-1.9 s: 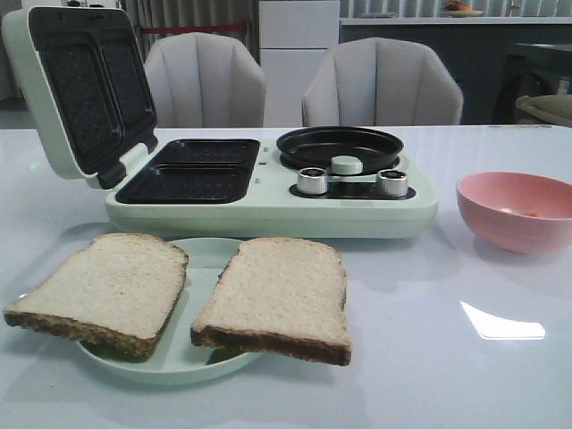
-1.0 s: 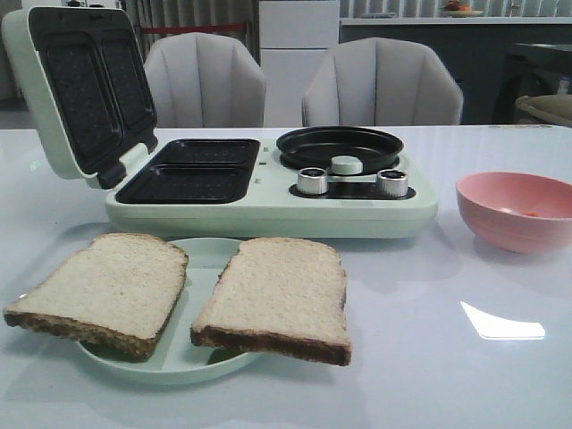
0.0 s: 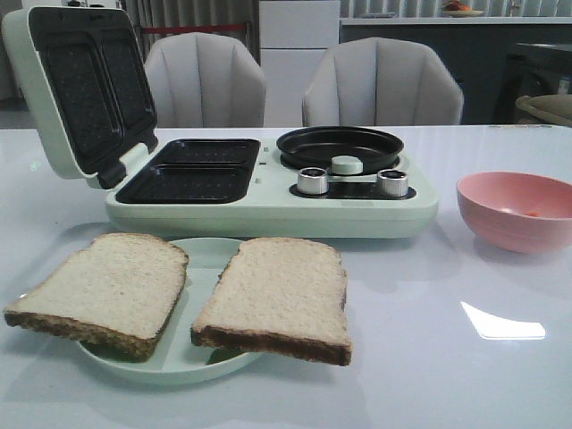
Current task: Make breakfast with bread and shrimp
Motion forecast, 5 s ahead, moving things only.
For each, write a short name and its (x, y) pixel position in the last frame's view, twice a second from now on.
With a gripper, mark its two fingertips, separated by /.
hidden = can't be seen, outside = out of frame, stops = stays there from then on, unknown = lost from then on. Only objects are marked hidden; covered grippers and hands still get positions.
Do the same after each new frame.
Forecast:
bread slice: (105, 295) (105, 295) (105, 295) (105, 295) (105, 295) (105, 295) (105, 295) (117, 283) (135, 211) (157, 94) (197, 51)
robot's left gripper: outside outside outside outside outside (23, 262)/outside (65, 267)/(34, 342) (59, 290)/(47, 318) (50, 230)/(44, 249) (99, 50)/(99, 68) (156, 16)/(158, 30)

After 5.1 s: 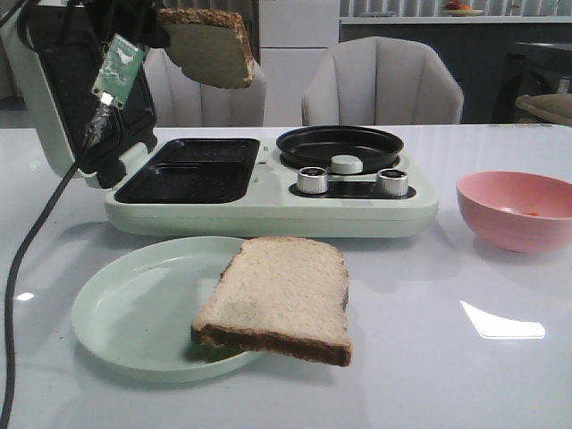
bread slice: (205, 47) (211, 110) (213, 140) (215, 146) stops
robot's left gripper: (166, 20)/(168, 33) (177, 96)/(179, 107) (182, 142)/(184, 152) (184, 121)/(196, 161) (151, 116)/(178, 155) (112, 12)/(157, 46) outside outside outside stops

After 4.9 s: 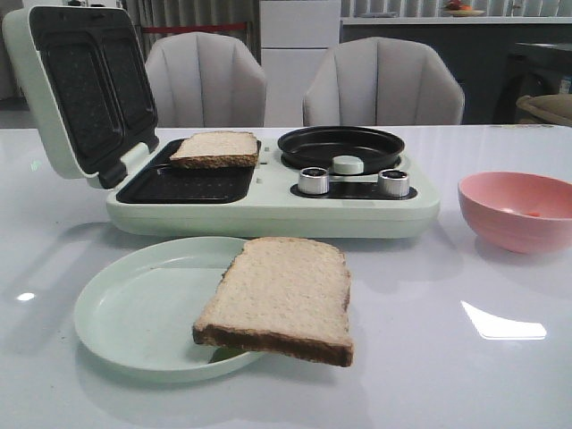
bread slice: (277, 299) (277, 299) (277, 299) (277, 299) (277, 299) (277, 299) (270, 299) (256, 266) (230, 145) (184, 95) (186, 136)
robot's right gripper: outside outside outside (548, 127)/outside (379, 203)/(435, 247) (325, 244)/(367, 293) (304, 259)/(328, 297) (300, 251)/(313, 274) (269, 96)/(279, 119) (203, 58)/(218, 74) (208, 123)/(223, 136)

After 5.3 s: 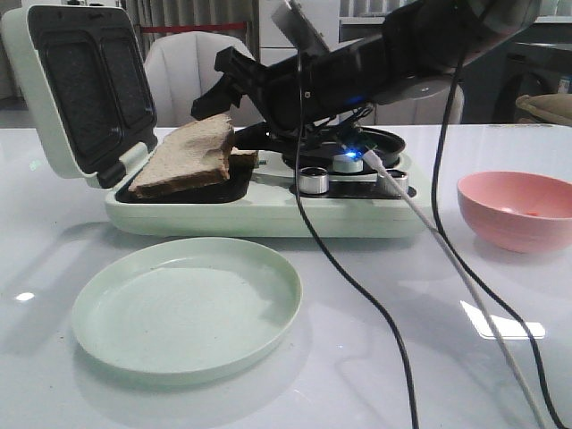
robot's right gripper: (197, 110)/(231, 136) (224, 59)/(268, 75) outside outside outside outside outside stops

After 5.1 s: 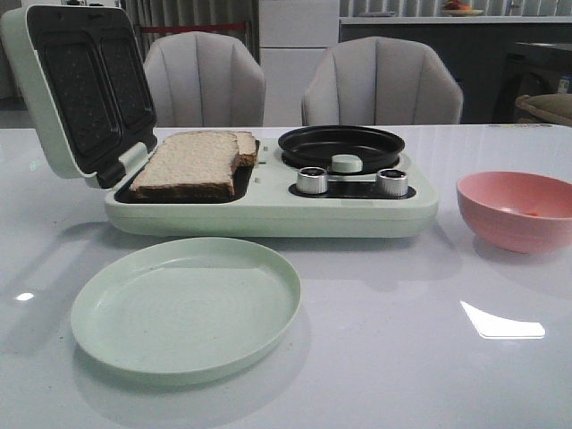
mint green sandwich maker lid: (82, 93) (82, 93) (92, 91) (170, 128) (187, 142) stops
robot's left gripper: outside outside (42, 35)/(47, 9) (145, 31)/(149, 20) (216, 118)/(223, 112) (211, 120)/(219, 115) (70, 37)/(80, 38) outside outside outside outside

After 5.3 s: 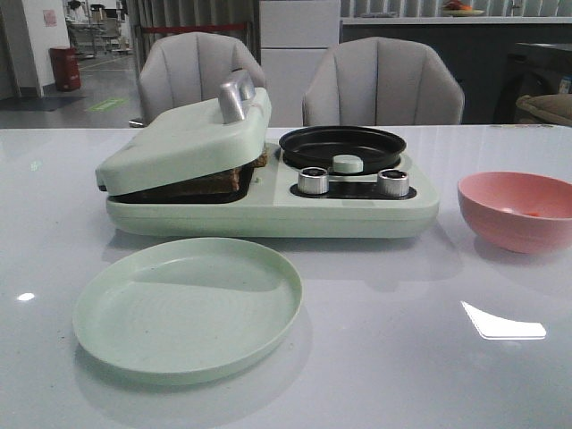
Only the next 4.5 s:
pink bowl: (519, 211) (519, 211) (519, 211) (519, 211) (519, 211) (501, 158) (478, 89) (395, 68) (359, 65) (338, 84)
orange shrimp: (520, 218) (520, 218) (520, 218) (520, 218) (520, 218) (500, 168) (473, 103) (388, 87) (354, 98) (337, 123)
robot's right gripper: outside outside outside outside (551, 214)/outside (558, 206)/outside (510, 91)/(525, 94) (405, 41)/(419, 43) (384, 53)/(398, 50) (371, 62)/(384, 54)

